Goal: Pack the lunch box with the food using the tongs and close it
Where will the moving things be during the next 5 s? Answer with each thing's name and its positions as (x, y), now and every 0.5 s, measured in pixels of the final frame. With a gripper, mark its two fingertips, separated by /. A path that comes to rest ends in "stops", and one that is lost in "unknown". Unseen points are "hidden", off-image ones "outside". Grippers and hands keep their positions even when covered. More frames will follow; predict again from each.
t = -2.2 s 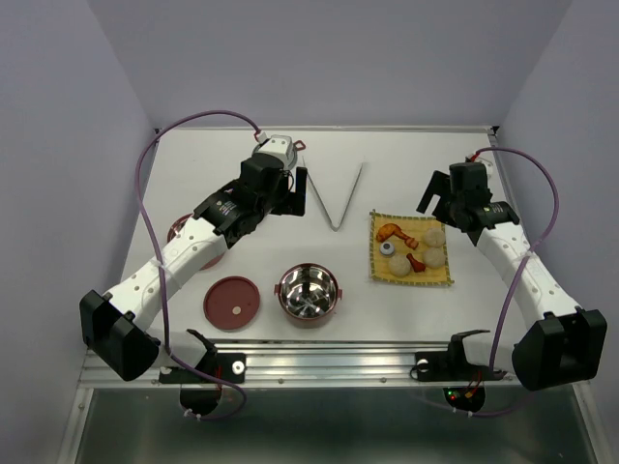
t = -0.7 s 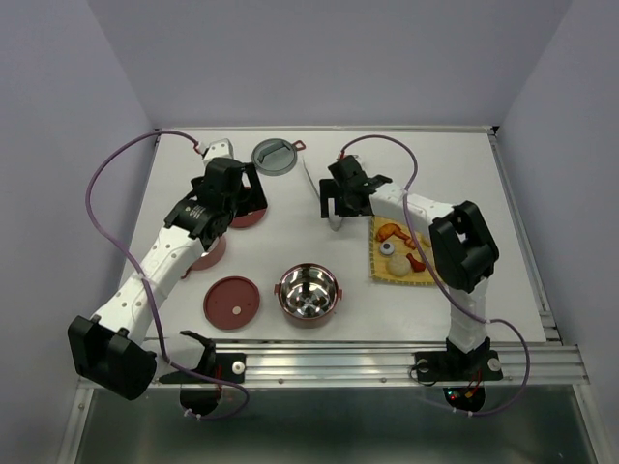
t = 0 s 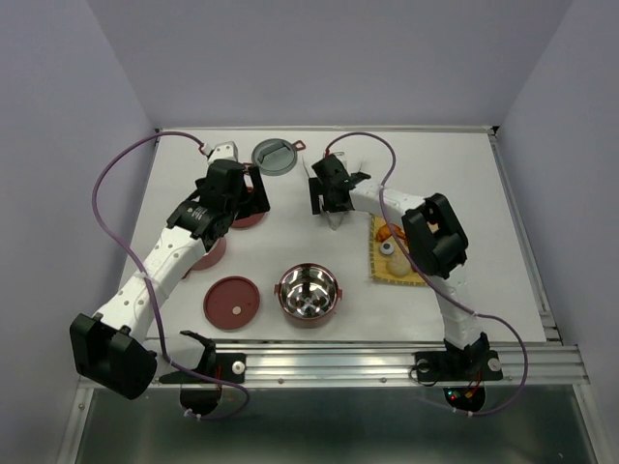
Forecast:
metal tongs: (334, 194) (333, 190) (333, 186) (351, 178) (395, 200) (431, 225) (439, 241) stops
robot's left gripper: (230, 205)/(262, 199) (229, 208)/(262, 203) (225, 199)/(259, 195) (230, 198)/(264, 194) (232, 195)/(265, 192) (233, 194)/(266, 191) (238, 195)/(270, 193) (241, 197)/(273, 195) (242, 197)/(274, 196) (244, 201)/(275, 200) (244, 204)/(275, 203)
robot's right gripper: (322, 208)/(350, 204) (322, 200)/(350, 197) (330, 193)/(338, 192) (343, 189)/(350, 188) (395, 199)/(403, 200) (431, 240)/(439, 242) (433, 249)/(442, 252) (430, 249)/(442, 254) (430, 246)/(445, 252) stops

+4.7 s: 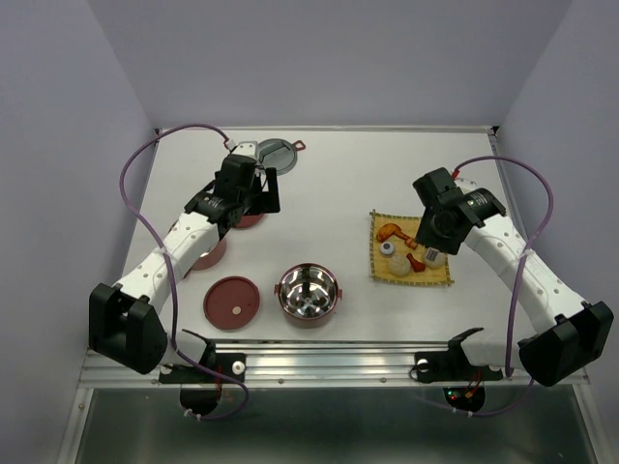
metal tongs: (435, 241) (435, 242) (433, 244) (433, 239) (433, 238) (432, 238) (431, 236) (424, 224) (400, 209) (359, 214) (354, 225)
red steel-lined lunch box bowl: (309, 295) (309, 295) (309, 295) (309, 295) (309, 295) (313, 290) (324, 272) (337, 238) (342, 225) stops
round beige bun: hidden hidden hidden hidden hidden hidden hidden (415, 203) (391, 192) (347, 197) (343, 203)
robot's left gripper: (244, 202)/(275, 200) (244, 204)/(275, 203) (245, 205)/(276, 204) (257, 242)/(288, 245) (269, 269)/(296, 274) (289, 277)/(289, 277) (299, 260)/(299, 260) (320, 215)/(320, 215) (309, 214)/(334, 217) (261, 188)/(288, 183) (255, 204)/(280, 200)
robot's right gripper: (426, 243)/(442, 248) (426, 244)/(444, 250) (425, 248)/(439, 252) (424, 237)/(438, 241) (424, 237)/(438, 240) (423, 237)/(436, 240) (423, 236)/(435, 239) (424, 233)/(436, 237) (396, 211)/(408, 213) (355, 220)/(367, 220) (354, 236)/(366, 236)

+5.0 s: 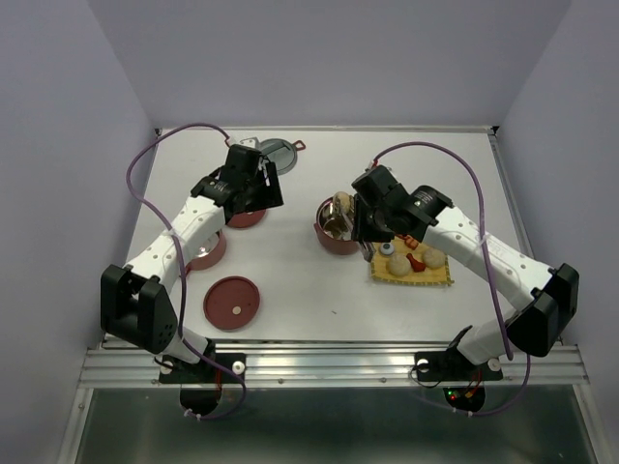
metal tongs: (354, 226) (351, 230) (350, 232) (351, 232) (351, 233) (365, 219) (395, 224) (409, 248) (408, 254) stops
round beige bun: (342, 203) (340, 210) (339, 216) (339, 220) (339, 224) stops
robot's left gripper: (255, 205)/(281, 200) (257, 208)/(282, 203) (258, 211)/(282, 206) (259, 213)/(283, 208) (259, 213)/(284, 208) (259, 212)/(284, 208) (262, 215)/(286, 211) (267, 220)/(290, 217) stops
robot's right gripper: (354, 236)/(366, 236) (351, 240)/(362, 241) (350, 241)/(361, 241) (348, 241)/(363, 242) (350, 239)/(367, 240) (357, 224)/(372, 226) (399, 224)/(414, 229) (407, 263)/(422, 268) (403, 253)/(417, 259) (406, 259)/(421, 265) (405, 261)/(418, 266)

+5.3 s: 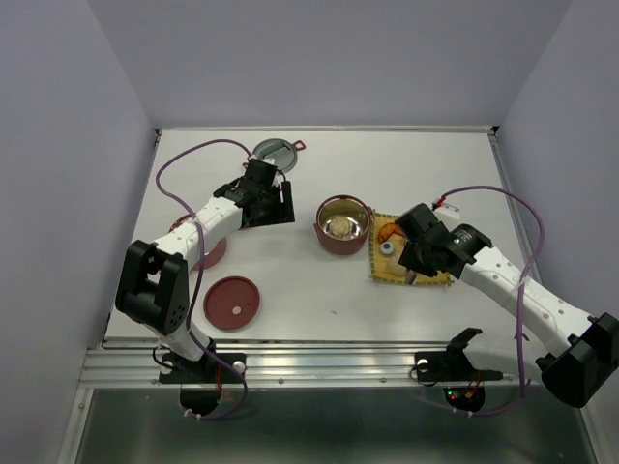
metal tongs: (410, 257) (401, 236) (379, 225) (356, 230) (355, 232) (354, 234) (363, 224) (386, 223) (403, 247) (395, 250) (391, 251)
small striped orange meat piece: hidden hidden (373, 208) (349, 212) (348, 216) (342, 227) (338, 234) stops
robot's right gripper: (406, 260)/(416, 264) (405, 237)/(415, 241) (372, 228)/(383, 230) (355, 235)/(366, 236) (353, 236)/(366, 237) (353, 236)/(367, 237) (355, 234)/(369, 235) (385, 222)/(399, 226) (398, 256)/(413, 260) (386, 262)/(401, 265) (384, 262)/(399, 265)

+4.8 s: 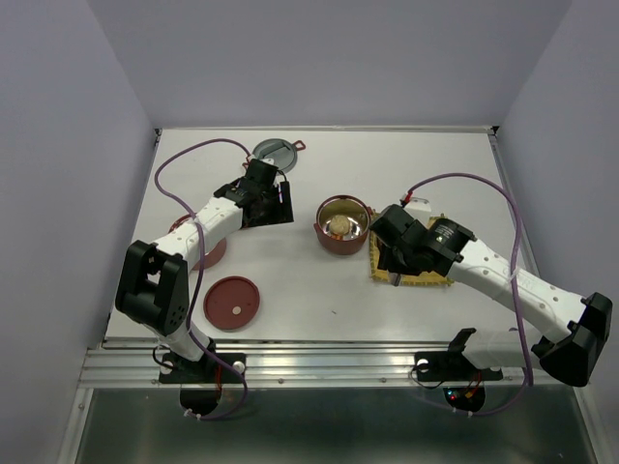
robot's right gripper: (384, 262)/(398, 264) (386, 262)/(401, 265) (389, 259)/(404, 262) (394, 265)/(409, 268) (394, 266)/(409, 269) (394, 268)/(408, 271) (396, 268)/(409, 271) (398, 259)/(410, 262) stops

